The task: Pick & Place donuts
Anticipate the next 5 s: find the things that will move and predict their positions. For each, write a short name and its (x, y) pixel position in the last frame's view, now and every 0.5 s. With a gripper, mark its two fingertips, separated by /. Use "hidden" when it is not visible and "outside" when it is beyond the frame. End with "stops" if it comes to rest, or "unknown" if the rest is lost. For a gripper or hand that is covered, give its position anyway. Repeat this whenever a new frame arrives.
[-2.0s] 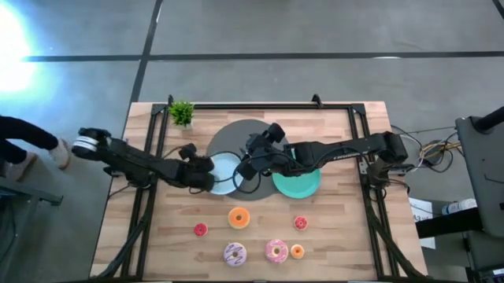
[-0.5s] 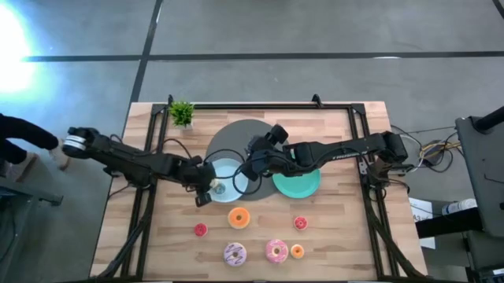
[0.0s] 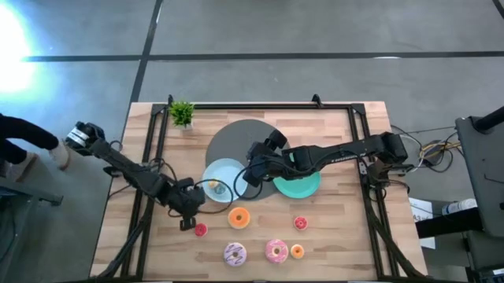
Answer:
small red donut: (201, 230) (201, 230) (201, 230) (201, 230) (202, 230) (209, 213) (217, 192) (221, 178) (222, 170) stops
robot's left gripper: (199, 208)/(200, 212) (199, 211)/(199, 215) (198, 222)/(199, 226) (202, 227)/(202, 231) (202, 228)/(202, 229) (204, 218)/(204, 218) (218, 191)/(218, 191) (224, 166)/(224, 166) (223, 169)/(224, 170) (218, 163)/(220, 168) (209, 181)/(211, 186)
robot's right gripper: (247, 156)/(255, 145) (243, 157)/(250, 146) (244, 157)/(251, 146) (244, 155)/(251, 144) (245, 153)/(251, 143) (245, 154)/(251, 144) (245, 153)/(252, 143) (246, 152)/(253, 142) (248, 152)/(255, 142) (251, 160)/(256, 149) (289, 207)/(289, 196)

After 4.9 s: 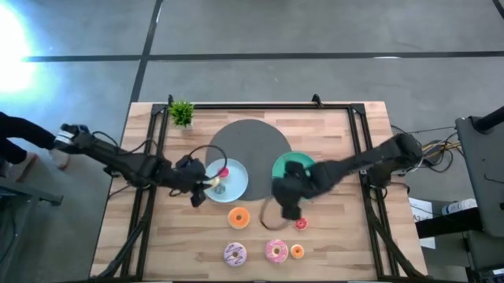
small red sprinkled donut: (300, 223) (300, 223) (300, 223) hidden hidden hidden hidden hidden (235, 172) stops
robot's left gripper: (209, 178)/(211, 184) (209, 182)/(211, 188) (209, 182)/(211, 188) (209, 182)/(211, 188) (207, 186)/(209, 192) (202, 189)/(205, 194) (196, 190)/(199, 194) stops
robot's right gripper: (280, 197)/(281, 186) (305, 236)/(302, 224) (304, 238)/(302, 227) (301, 232)/(300, 225) (284, 213)/(284, 213) (239, 190)/(239, 190) (232, 178)/(232, 178) (236, 180)/(235, 172) (248, 188)/(244, 178) (290, 231)/(284, 222) (308, 261)/(303, 251)

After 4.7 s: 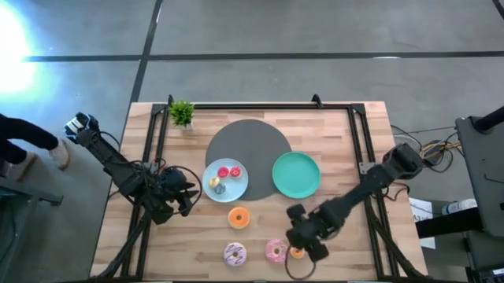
small orange donut: (297, 252) (297, 252) (296, 251) (288, 234) (267, 201) (245, 173) (226, 151) (225, 150) (224, 147) stops
robot's left gripper: (195, 186)/(198, 191) (195, 186)/(198, 191) (194, 188)/(197, 193) (194, 189)/(197, 194) (202, 181)/(205, 187) (213, 160)/(217, 165) (217, 158)/(222, 163) (218, 151)/(222, 156) (219, 146)/(224, 151) stops
robot's right gripper: (300, 245)/(295, 235) (306, 262)/(301, 252) (303, 260)/(299, 252) (294, 240)/(294, 239) (262, 186)/(262, 186) (237, 169)/(237, 169) (226, 151)/(226, 151) (225, 151)/(225, 151) (225, 146)/(225, 146) stops

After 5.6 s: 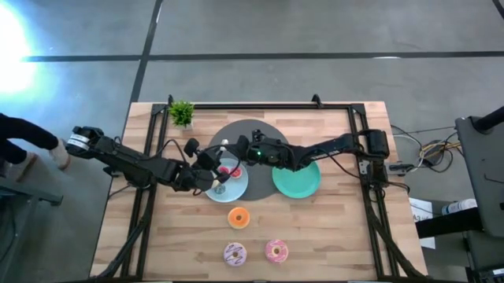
small orange donut: (224, 145) (223, 163) (228, 176) (232, 187) stops
large pink sprinkled donut: (276, 251) (276, 251) (276, 251) (276, 251) (276, 251) (276, 251) (276, 251) (276, 251) (285, 214) (295, 169) (295, 162)
robot's left gripper: (223, 146)/(223, 146) (221, 162)/(221, 162) (230, 187)/(230, 187) (231, 187)/(231, 189) (227, 182)/(226, 189) (217, 176)/(218, 184) (217, 177)/(218, 185) (215, 176)/(217, 184) stops
robot's right gripper: (224, 148)/(225, 149) (240, 150)/(245, 148) (275, 135)/(281, 134) (278, 141)/(282, 140) (276, 161)/(280, 157) (287, 226)/(288, 217) (280, 250)/(279, 240) (275, 250)/(275, 240) (281, 229)/(281, 228) (298, 169)/(298, 169) (295, 163)/(299, 159)

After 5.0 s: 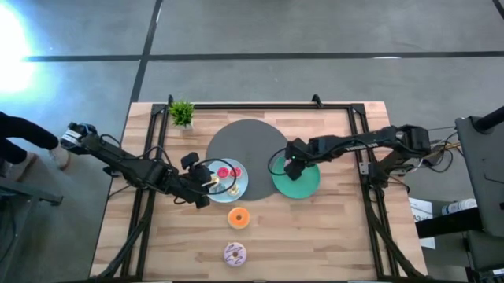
robot's left gripper: (214, 173)/(216, 181) (214, 172)/(216, 179) (213, 172)/(216, 179) (213, 172)/(216, 180) (213, 172)/(216, 180) (214, 173)/(217, 180) (218, 188)/(220, 195) (225, 214)/(225, 222) (241, 226)/(240, 234) (239, 222)/(240, 225) (247, 229)/(247, 229)
robot's right gripper: (295, 163)/(299, 159) (293, 154)/(298, 147) (274, 159)/(278, 151) (267, 175)/(271, 167) (268, 183)/(272, 175) (271, 195)/(274, 187) (284, 212)/(287, 203) (301, 221)/(304, 212) (308, 224)/(310, 215) (308, 222)/(310, 213) (301, 230)/(299, 221)

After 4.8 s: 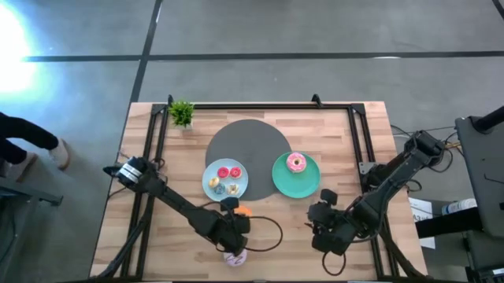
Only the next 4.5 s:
large orange donut: (241, 215) (259, 219) (266, 213) (273, 207) (291, 193) (302, 180) (305, 182) (309, 181) (310, 178) (310, 177)
robot's left gripper: (242, 222)/(242, 222) (256, 223)/(256, 223) (268, 214)/(268, 214) (273, 208)/(273, 208) (265, 184)/(266, 190) (251, 191)/(252, 198) (240, 187)/(243, 194) (232, 180)/(235, 187) (228, 183)/(231, 190) (219, 219)/(219, 226)
robot's right gripper: (306, 223)/(308, 215) (291, 228)/(288, 217) (282, 219)/(280, 204) (279, 216)/(277, 205) (291, 205)/(291, 204) (306, 182)/(306, 181) (303, 187)/(305, 186) (311, 181)/(315, 176) (310, 173)/(316, 165) (309, 177)/(311, 168)

